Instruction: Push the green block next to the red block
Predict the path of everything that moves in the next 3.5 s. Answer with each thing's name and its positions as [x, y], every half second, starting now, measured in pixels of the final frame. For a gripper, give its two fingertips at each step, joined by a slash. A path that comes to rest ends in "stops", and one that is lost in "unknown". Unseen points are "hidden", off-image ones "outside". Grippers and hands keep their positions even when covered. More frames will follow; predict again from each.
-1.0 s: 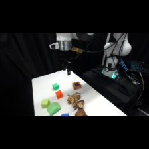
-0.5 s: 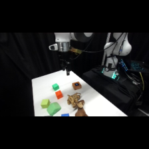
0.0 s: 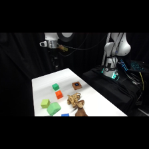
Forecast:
small green cube: [56, 87] [56, 87] [56, 87] [56, 87] [56, 88] [56, 88] [57, 90] [57, 91]
black robot gripper: [57, 70]/[54, 66] [49, 69]/[48, 67] [49, 74]/[48, 72] [51, 78]/[51, 77] [53, 81]/[53, 80] [55, 84]/[55, 83] [56, 86]/[56, 86] [57, 87]/[56, 86]

